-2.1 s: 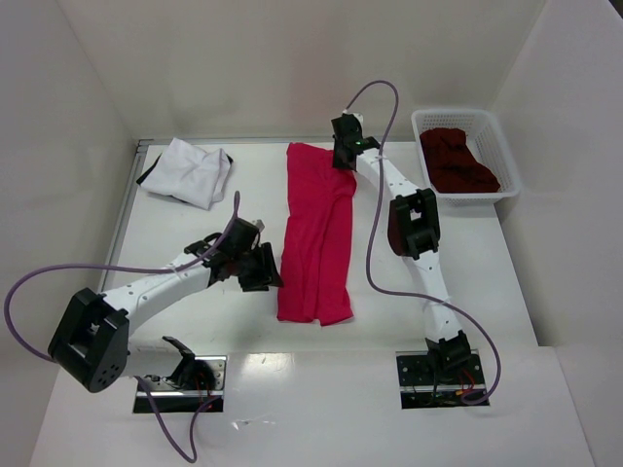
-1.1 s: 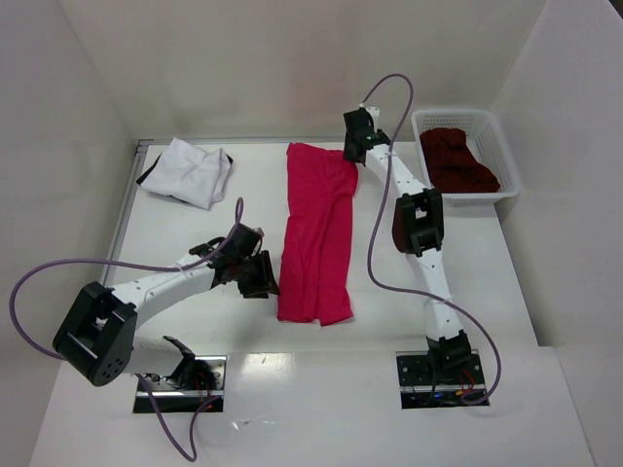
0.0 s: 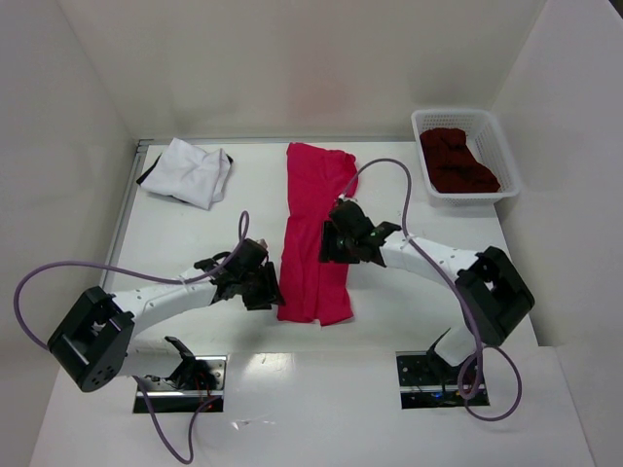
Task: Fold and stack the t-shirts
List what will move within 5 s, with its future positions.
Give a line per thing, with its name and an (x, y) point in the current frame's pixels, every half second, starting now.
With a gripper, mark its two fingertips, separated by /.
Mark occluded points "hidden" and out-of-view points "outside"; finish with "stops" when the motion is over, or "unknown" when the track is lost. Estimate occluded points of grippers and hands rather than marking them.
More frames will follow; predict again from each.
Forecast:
left gripper: (284, 304)/(272, 308) (284, 307)/(272, 311) (288, 309)/(276, 313) (288, 313)/(280, 315) (285, 314)/(279, 316) stops
right gripper: (320, 261)/(335, 263) (309, 284)/(324, 285) (303, 304)/(315, 303) (308, 307)/(316, 307) (317, 309)/(326, 309) (312, 307)/(324, 307) (311, 308)/(321, 308) (318, 310)/(326, 310) (326, 311)/(333, 312) (334, 316)/(342, 317) (339, 316)/(350, 319)

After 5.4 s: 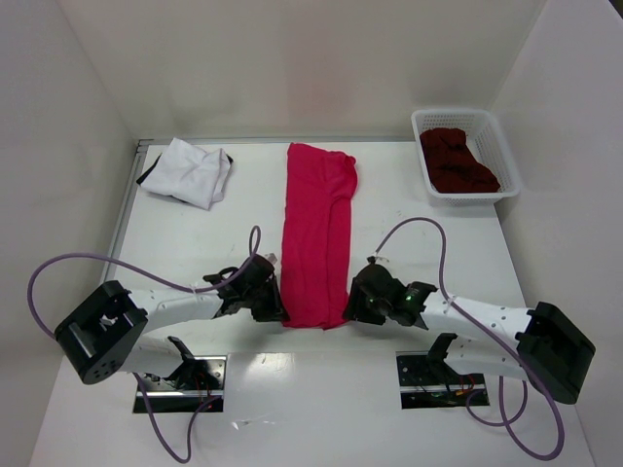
bright pink-red t-shirt: (317, 235) (317, 238) (317, 227) (318, 218) (318, 209) stops
left gripper: (289, 318)/(283, 320) (292, 323)/(288, 325) (296, 297)/(292, 299) (296, 264)/(291, 266) (295, 230)/(289, 233) (295, 203)/(280, 208) (297, 207)/(286, 212) (302, 223)/(296, 225) (303, 220)/(298, 222) (300, 198)/(288, 203) (297, 215)/(270, 224)
right gripper: (344, 317)/(356, 321) (344, 316)/(351, 320) (335, 291)/(341, 296) (337, 260)/(343, 264) (341, 227)/(347, 232) (339, 202)/(350, 210) (344, 192)/(353, 199) (347, 203)/(353, 207) (344, 210)/(350, 215) (343, 201)/(353, 207) (346, 227)/(364, 234)

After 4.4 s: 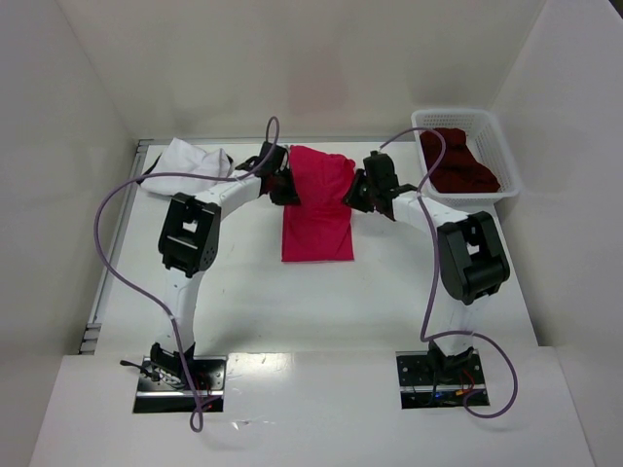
bright pink-red t-shirt: (318, 205) (318, 205) (318, 205) (318, 205) (319, 207) (322, 220) (323, 240) (316, 238) (316, 230) (314, 218) (313, 207)
left gripper: (300, 201)/(295, 204) (299, 206)/(271, 215) (295, 240)/(270, 249) (296, 256)/(279, 263) (293, 257)/(284, 260) (293, 269)/(288, 272) (301, 280)/(296, 283) (289, 254)/(285, 258) (283, 219)/(279, 223) (280, 193)/(275, 197) (282, 181)/(267, 190)
right gripper: (343, 201)/(350, 207) (345, 216)/(361, 223) (348, 250)/(366, 256) (344, 251)/(358, 257) (344, 251)/(352, 256) (348, 265)/(355, 269) (351, 271)/(360, 277) (351, 248)/(357, 253) (346, 215)/(351, 221) (338, 189)/(345, 194) (336, 171)/(350, 180)

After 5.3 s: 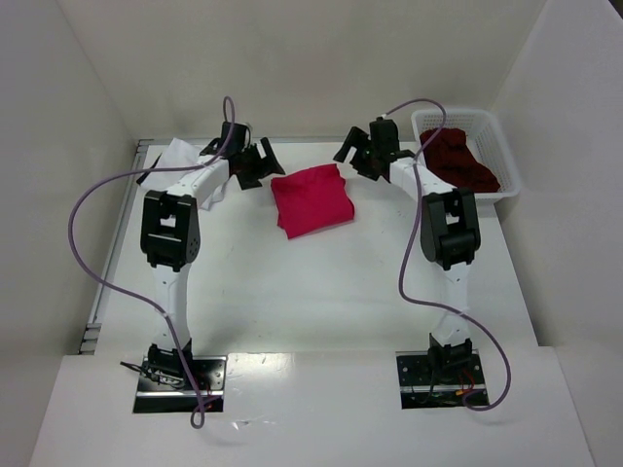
bright pink-red t-shirt: (312, 200) (312, 200) (312, 200) (312, 200) (312, 199) (312, 198) (312, 198) (286, 188) (240, 173) (203, 143) (188, 148)
left gripper: (284, 173)/(262, 186) (288, 182)/(280, 188) (288, 189)/(282, 194) (284, 182)/(265, 197) (287, 187)/(269, 203) (291, 192)/(276, 208) (295, 198)/(282, 214) (269, 184)/(262, 191) (225, 154)/(220, 159) (190, 125)/(186, 129) (182, 125)/(164, 137)
right gripper: (334, 160)/(353, 171) (336, 164)/(344, 170) (330, 172)/(337, 176) (326, 164)/(332, 167) (328, 169)/(335, 172) (331, 175)/(338, 178) (334, 181)/(340, 184) (334, 168)/(348, 174) (336, 144)/(363, 155) (337, 175)/(365, 184) (339, 184)/(366, 193)

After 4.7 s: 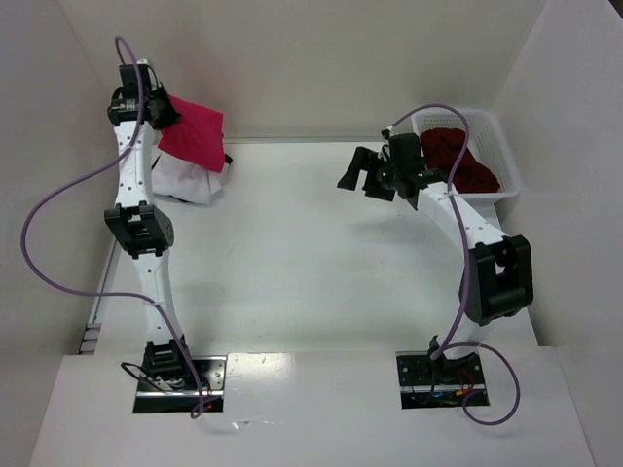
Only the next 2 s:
bright pink-red t-shirt: (192, 133) (187, 155) (181, 161) stops
left gripper: (179, 116)/(175, 121) (183, 129)/(159, 145) (171, 130)/(145, 148) (168, 140)/(144, 157) (213, 206)/(188, 220)
right gripper: (338, 186)/(365, 195) (340, 184)/(367, 193) (348, 184)/(375, 195) (376, 173)/(401, 192) (381, 173)/(407, 197)

